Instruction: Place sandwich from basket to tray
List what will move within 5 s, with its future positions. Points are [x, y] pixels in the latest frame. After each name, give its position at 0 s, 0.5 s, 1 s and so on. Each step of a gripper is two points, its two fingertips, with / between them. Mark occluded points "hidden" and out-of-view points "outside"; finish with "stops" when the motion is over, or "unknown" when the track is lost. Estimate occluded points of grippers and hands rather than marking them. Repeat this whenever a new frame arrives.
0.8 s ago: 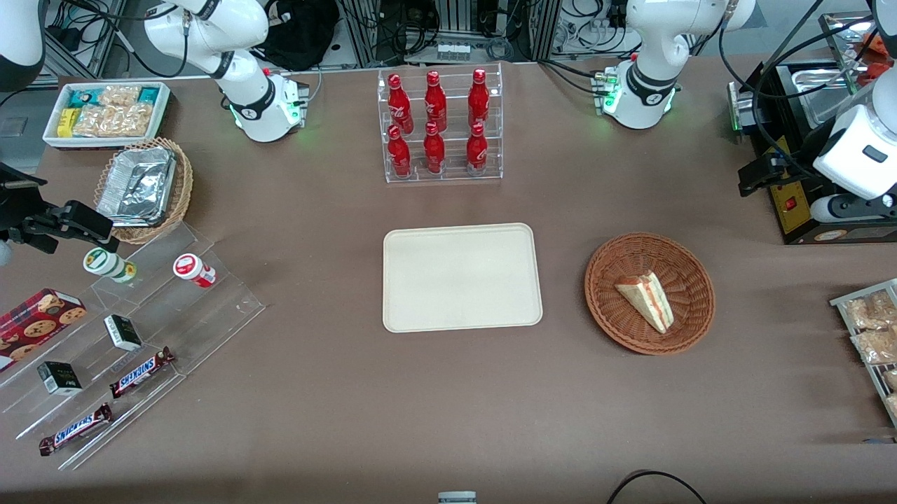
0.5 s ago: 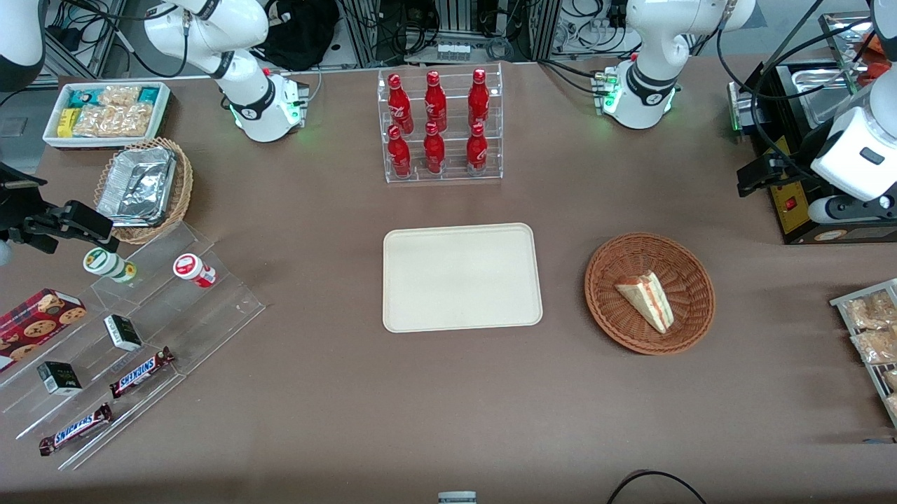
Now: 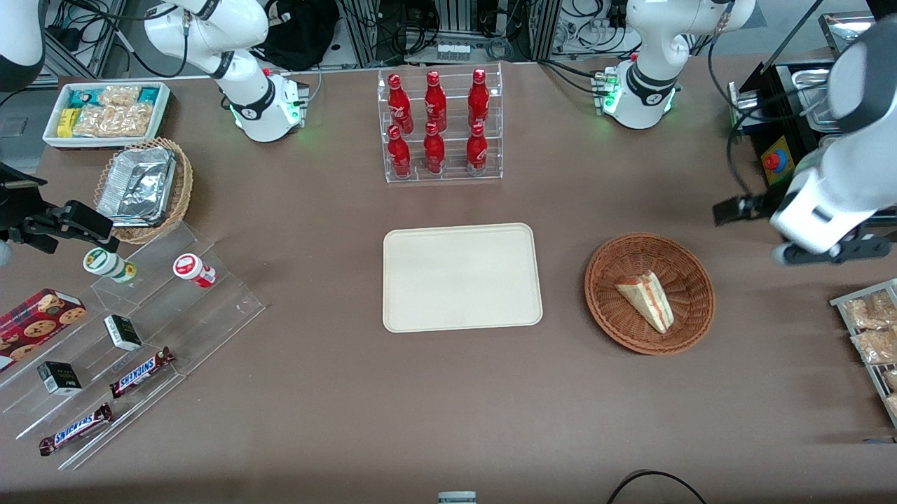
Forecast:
triangular sandwich: [646, 301] [646, 301] [646, 301] [646, 301] [646, 301] [646, 301] [646, 301] [651, 304] [658, 309] [612, 290] [541, 271]
gripper: [720, 219]/[774, 213] [686, 261]/[732, 249] [666, 274]/[707, 256] [652, 291]/[686, 269] [646, 304]/[676, 279] [640, 306]/[668, 282] [633, 303]/[661, 280] [636, 299]/[652, 285] [653, 299]/[659, 294] [610, 277]/[616, 273] [533, 254]/[539, 252]

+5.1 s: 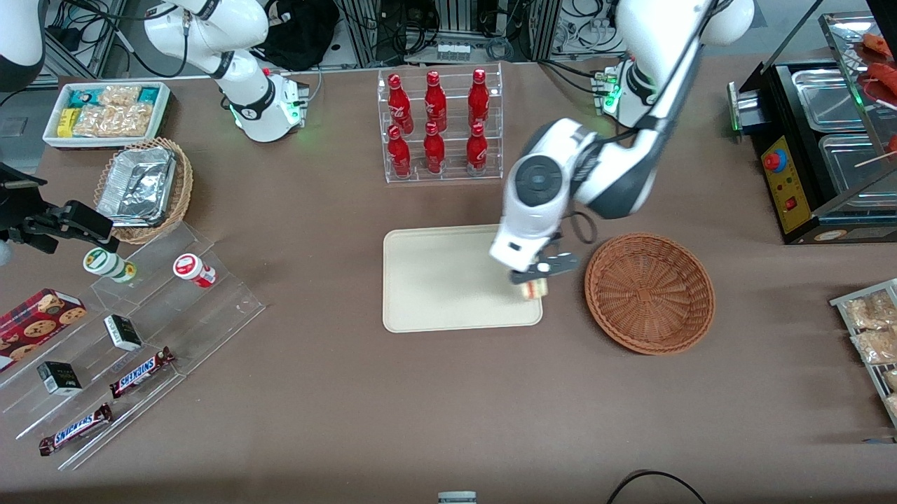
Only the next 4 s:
triangular sandwich: [530, 269] [484, 269] [462, 268] stops
gripper: [522, 254]/[528, 252] [467, 257]/[474, 256] [461, 255]/[467, 255] [455, 254]/[465, 253] [442, 255]/[477, 252] [490, 261]/[533, 248] [590, 244]/[638, 226] [650, 241]/[701, 226] [706, 225]/[759, 216]

